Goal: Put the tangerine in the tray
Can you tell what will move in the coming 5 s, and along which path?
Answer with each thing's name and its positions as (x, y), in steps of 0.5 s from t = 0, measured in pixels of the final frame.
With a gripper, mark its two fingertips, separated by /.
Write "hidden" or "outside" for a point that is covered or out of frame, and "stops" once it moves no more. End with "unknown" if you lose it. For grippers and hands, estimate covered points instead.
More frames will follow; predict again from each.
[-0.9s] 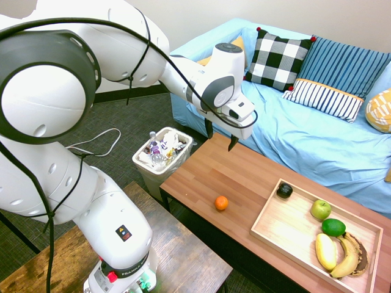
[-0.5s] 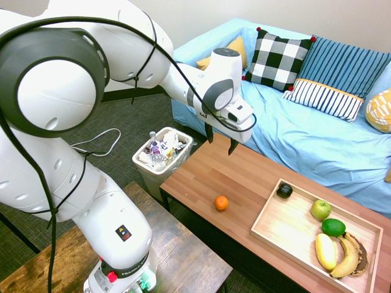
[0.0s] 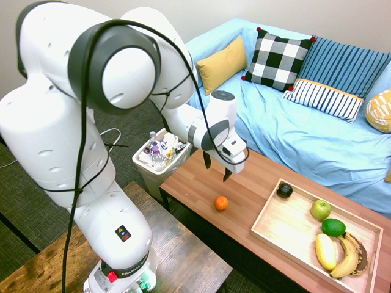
orange tangerine: (221, 203) (221, 203) (221, 203) (221, 203) (221, 202) (236, 192) (275, 193) (298, 210) (298, 221) (295, 224) (295, 224)
gripper: (226, 180)/(211, 169) (225, 200)/(212, 188) (225, 210)/(213, 198) (228, 210)/(215, 198) (225, 207)/(216, 199) (236, 196)/(229, 189) (282, 196)/(274, 188) (306, 217)/(298, 208) (300, 227)/(293, 219) (297, 229)/(290, 221) (302, 230)/(291, 219)

